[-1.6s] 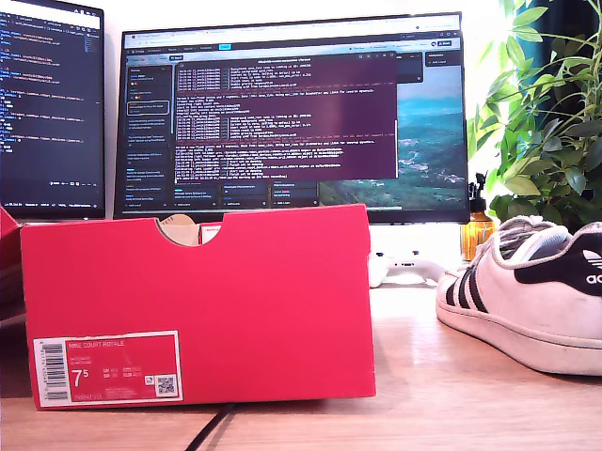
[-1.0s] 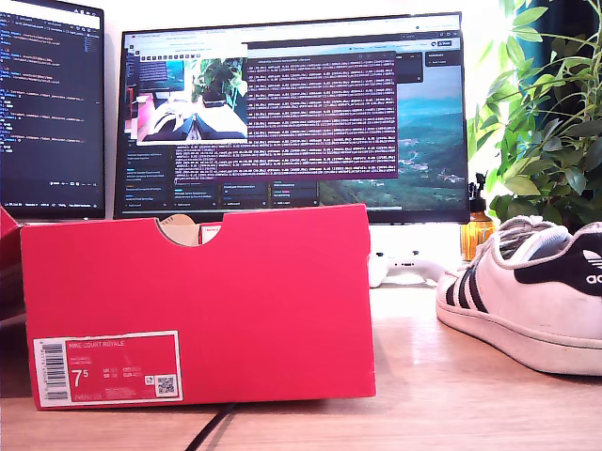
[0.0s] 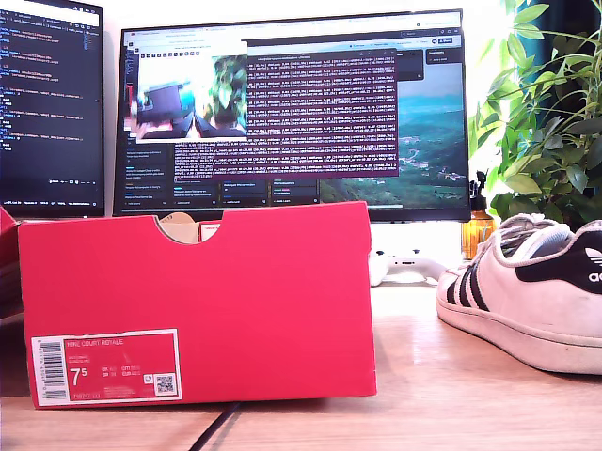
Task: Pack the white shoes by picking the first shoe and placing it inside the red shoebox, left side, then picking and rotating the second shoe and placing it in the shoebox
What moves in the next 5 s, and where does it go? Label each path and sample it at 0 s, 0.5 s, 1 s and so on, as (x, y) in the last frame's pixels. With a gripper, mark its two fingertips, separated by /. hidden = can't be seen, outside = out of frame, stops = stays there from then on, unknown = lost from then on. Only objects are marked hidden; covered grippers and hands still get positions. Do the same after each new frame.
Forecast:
white sneaker with black stripes: (534, 295) (534, 295) (534, 295) (534, 295) (534, 295) (534, 295) (534, 295) (534, 295) (534, 295) (499, 211) (465, 127)
left gripper: outside outside outside outside (3, 314)/(8, 308) (11, 313)/(16, 307) (16, 311)/(21, 304) (17, 311)/(22, 304) (25, 304)/(31, 299) stops
right gripper: outside outside outside outside (561, 248)/(572, 250) (521, 231)/(563, 236) (515, 265)/(561, 267) (525, 306)/(566, 301) (527, 313)/(541, 308) (475, 223)/(489, 219) (423, 133)/(436, 130)

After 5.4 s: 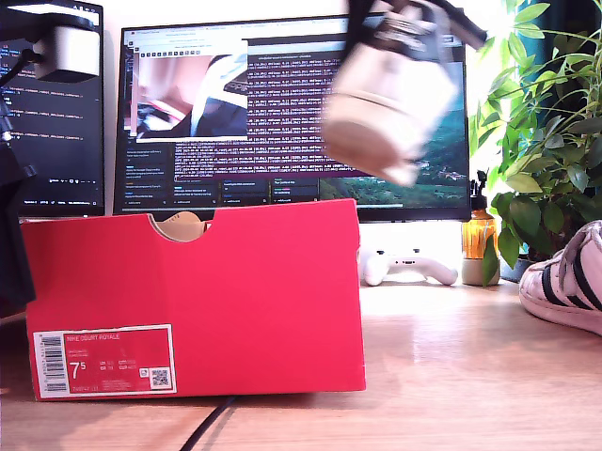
white sneaker with black stripes: (391, 94) (309, 77) (249, 146) (235, 176) (218, 207) (211, 239) (190, 263) (190, 265) (177, 288) (166, 303) (166, 303)
left gripper: (29, 303)/(35, 297) (29, 303)/(35, 297) (15, 312)/(20, 305) (8, 313)/(12, 306) (8, 313)/(12, 306) (8, 313)/(12, 306) (6, 312)/(10, 305) (12, 314)/(17, 308) stops
right gripper: (340, 64)/(354, 64) (241, 54)/(253, 58) (188, 118)/(199, 123) (173, 151)/(185, 156) (157, 181)/(169, 186) (151, 215)/(164, 220) (147, 241)/(158, 245) (145, 244)/(158, 248) (133, 239)/(161, 248) (120, 196)/(154, 212) (178, 152)/(209, 171)

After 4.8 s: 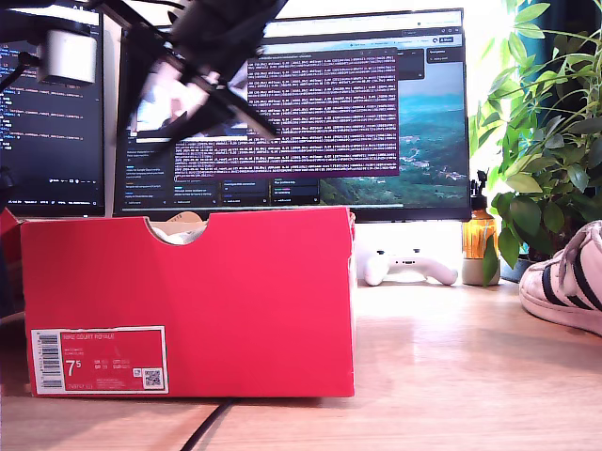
right gripper: (118, 141)/(149, 160) (268, 169)/(299, 188) (371, 144)/(399, 150) (417, 86)/(454, 85) (448, 57)/(490, 57) (504, 154)/(566, 154) outside outside outside outside outside

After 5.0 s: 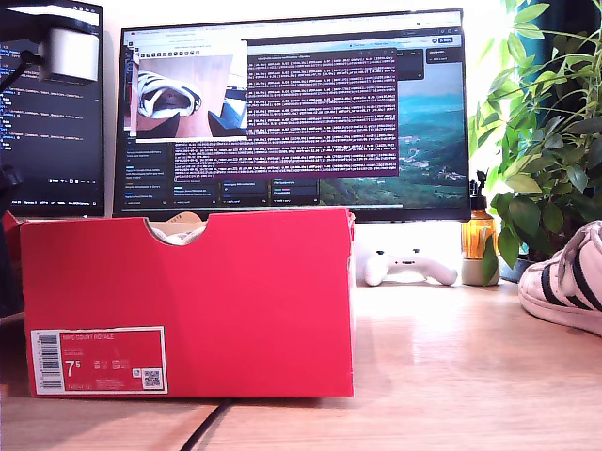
white sneaker with black stripes: (593, 282) (593, 282) (590, 281) (587, 281) (585, 281) (569, 205) (551, 129) (515, 49) (475, 8) (463, 39) (414, 58)

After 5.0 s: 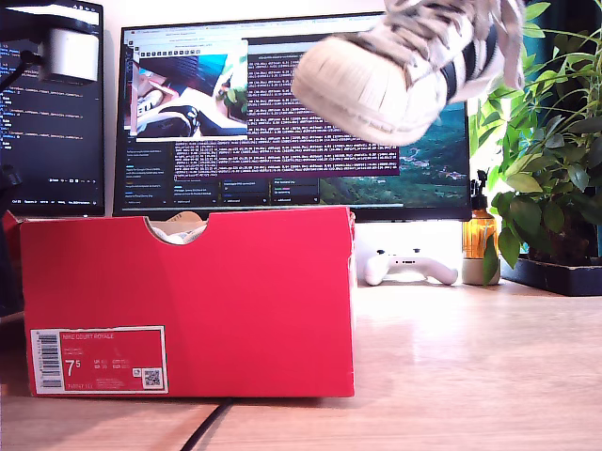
white sneaker with black stripes: (414, 58) (346, 90) (326, 124) (306, 158) (293, 181) (290, 207) (290, 213) (297, 223) (296, 238) (285, 257) (277, 280)
right gripper: outside (404, 47)/(414, 51) (372, 70)/(381, 74) (340, 94)/(349, 97) (325, 115)/(333, 118) (322, 138)/(330, 140) (324, 143)/(332, 144) (326, 144)/(334, 145) (316, 148)/(323, 149) (312, 149)/(325, 149) (318, 164)/(339, 165)

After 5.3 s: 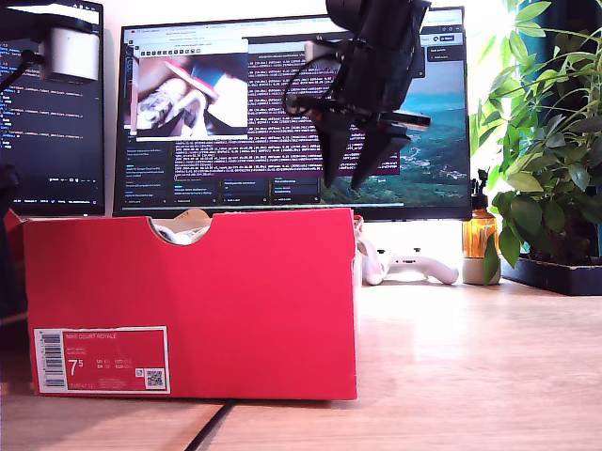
white sneaker with black stripes: (166, 301) (166, 301) (166, 301) (171, 284) (176, 260) (158, 299) stops
white sneaker with black stripes: (278, 297) (278, 297) (278, 297) (281, 286) (283, 271) (273, 297) stops
red shoebox: (190, 304) (190, 304) (190, 304) (193, 288) (198, 265) (190, 302) stops
left gripper: (22, 313)/(27, 307) (33, 304)/(38, 299) (46, 298)/(54, 292) (64, 260)/(73, 253) (81, 185)/(89, 179) (64, 155)/(71, 151) (37, 96)/(42, 91) outside outside outside outside
right gripper: (328, 187)/(355, 190) (341, 183)/(350, 184) (373, 112)/(379, 113) (399, 53)/(405, 54) (409, 35)/(415, 36) (429, 19)/(436, 20) (462, 37)/(468, 38) outside outside outside outside

